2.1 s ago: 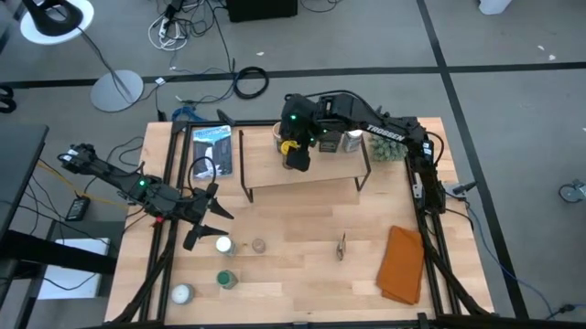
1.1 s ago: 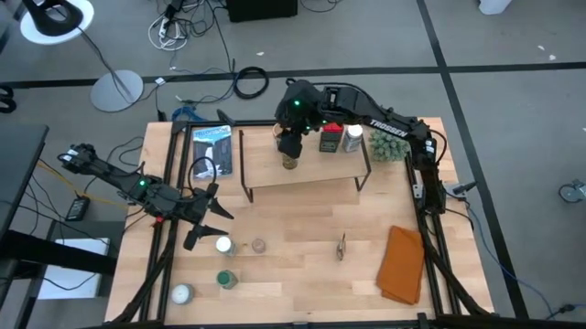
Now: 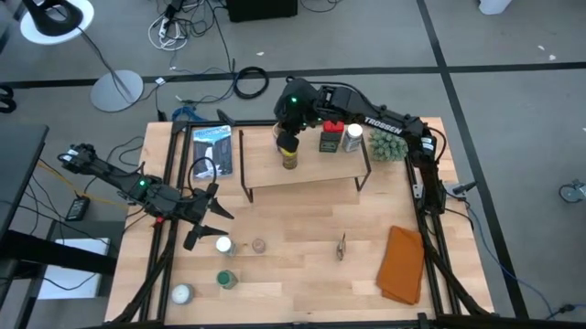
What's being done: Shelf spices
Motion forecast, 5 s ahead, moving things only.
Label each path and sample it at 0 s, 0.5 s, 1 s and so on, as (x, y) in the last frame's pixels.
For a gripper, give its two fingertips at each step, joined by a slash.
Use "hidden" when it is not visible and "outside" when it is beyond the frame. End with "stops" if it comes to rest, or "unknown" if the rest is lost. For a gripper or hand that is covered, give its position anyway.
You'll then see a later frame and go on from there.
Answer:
robot's right gripper: (279, 126)/(279, 126) (282, 121)/(282, 121) (284, 121)/(284, 121) (279, 120)/(279, 120) (278, 126)/(278, 126) (278, 131)/(278, 131) (281, 134)/(281, 134) (276, 125)/(276, 125) (287, 124)/(287, 124) (314, 180)/(314, 180) (312, 240)/(312, 240)

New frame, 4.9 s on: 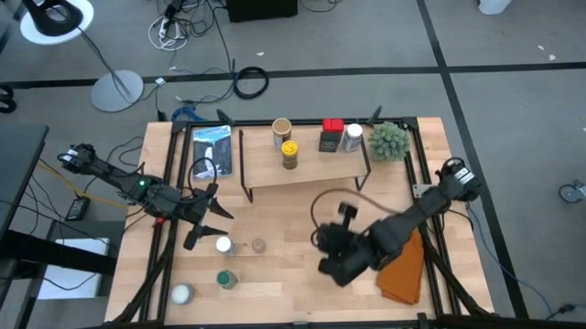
robot's left gripper: (234, 218)/(228, 233) (237, 208)/(232, 224) (237, 197)/(235, 213) (241, 196)/(239, 218) (243, 201)/(244, 221) (234, 203)/(243, 219) (225, 223)/(241, 236) (220, 238)/(238, 249) (219, 241)/(237, 252) (219, 242)/(237, 253) (222, 244)/(235, 252)
robot's right gripper: (318, 230)/(318, 230) (281, 255)/(281, 255) (277, 248)/(277, 248) (277, 249)/(277, 249) (280, 256)/(280, 255) (287, 254)/(287, 254) (291, 260)/(291, 260) (298, 277)/(298, 277) stops

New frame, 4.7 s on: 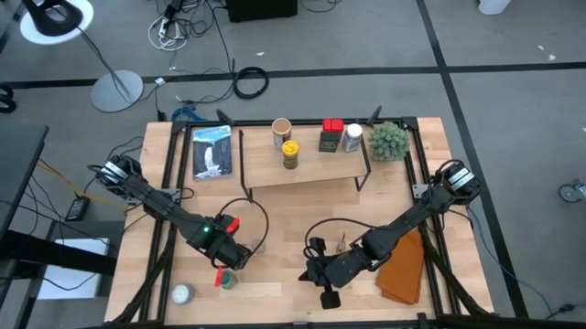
robot's left gripper: (220, 242)/(238, 253) (224, 245)/(234, 251) (223, 241)/(233, 248) (235, 224)/(246, 230) (241, 212)/(253, 217) (245, 208)/(257, 212) (243, 208)/(255, 213) (252, 207)/(264, 212) (252, 206)/(264, 210) (253, 202)/(265, 209) (253, 199)/(268, 212)
robot's right gripper: (299, 280)/(299, 280) (299, 280)/(299, 279) (293, 276)/(293, 275) (276, 257)/(276, 244) (263, 230)/(266, 211) (257, 225)/(260, 207) (258, 216)/(262, 199) (257, 220)/(260, 203) (257, 218)/(260, 205) (257, 219)/(260, 205) (259, 225)/(261, 211)

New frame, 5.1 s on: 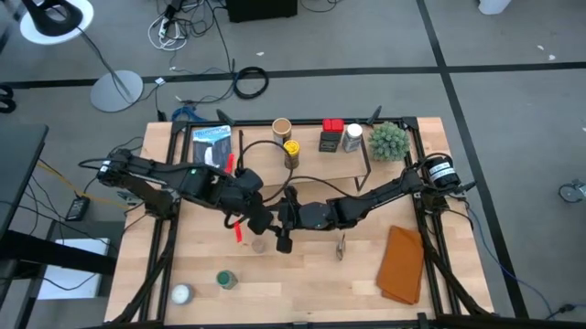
white-lidded spice jar: hidden hidden (296, 180) (323, 171) (341, 158) (348, 159) (354, 159) stops
robot's left gripper: (254, 198)/(268, 212) (234, 197)/(248, 217) (242, 207)/(255, 225) (268, 214)/(276, 236) (273, 210)/(277, 231) (271, 208)/(273, 229) stops
robot's right gripper: (259, 225)/(261, 211) (264, 209)/(269, 196) (288, 183)/(298, 173) (316, 174)/(328, 167) (335, 160)/(348, 156) (343, 160)/(356, 157) (346, 159)/(359, 156) (346, 159)/(361, 155) (344, 153)/(363, 147) (351, 146)/(369, 141) (338, 164)/(340, 163)

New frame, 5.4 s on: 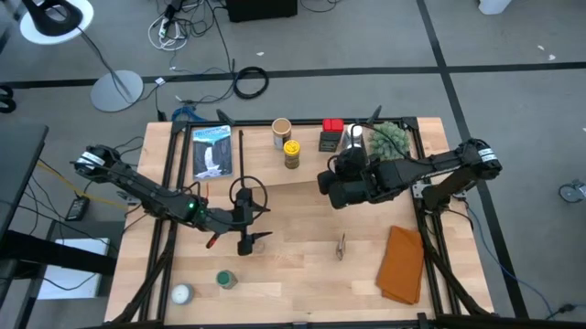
robot's left gripper: (271, 210)/(273, 232) (270, 211)/(272, 232) (270, 211)/(272, 232) (270, 211)/(272, 233) (270, 212)/(271, 233) (273, 211)/(275, 232) (276, 209)/(278, 231) (277, 206)/(279, 226) (277, 205)/(280, 225) (278, 206)/(280, 227) (282, 220)/(280, 243)
robot's right gripper: (335, 162)/(335, 162) (345, 160)/(345, 160) (350, 156)/(350, 156) (352, 152)/(352, 152) (348, 154)/(348, 154) (339, 179)/(339, 179) (339, 202)/(339, 201) (342, 229)/(342, 229) (348, 250)/(348, 250) (346, 259)/(346, 259) (346, 259)/(346, 259)

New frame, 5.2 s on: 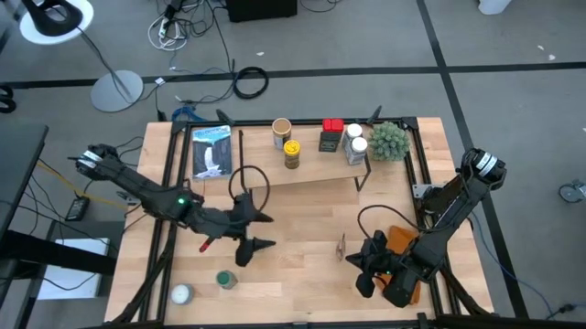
robot's left gripper: (275, 220)/(276, 243) (244, 235)/(252, 256) (227, 266)/(237, 286) (223, 272)/(235, 290) (221, 275)/(231, 292) (224, 278)/(230, 289) (233, 252)/(238, 266) (262, 187)/(265, 201) (256, 143)/(259, 155) (249, 133)/(253, 144) (253, 134)/(257, 145)

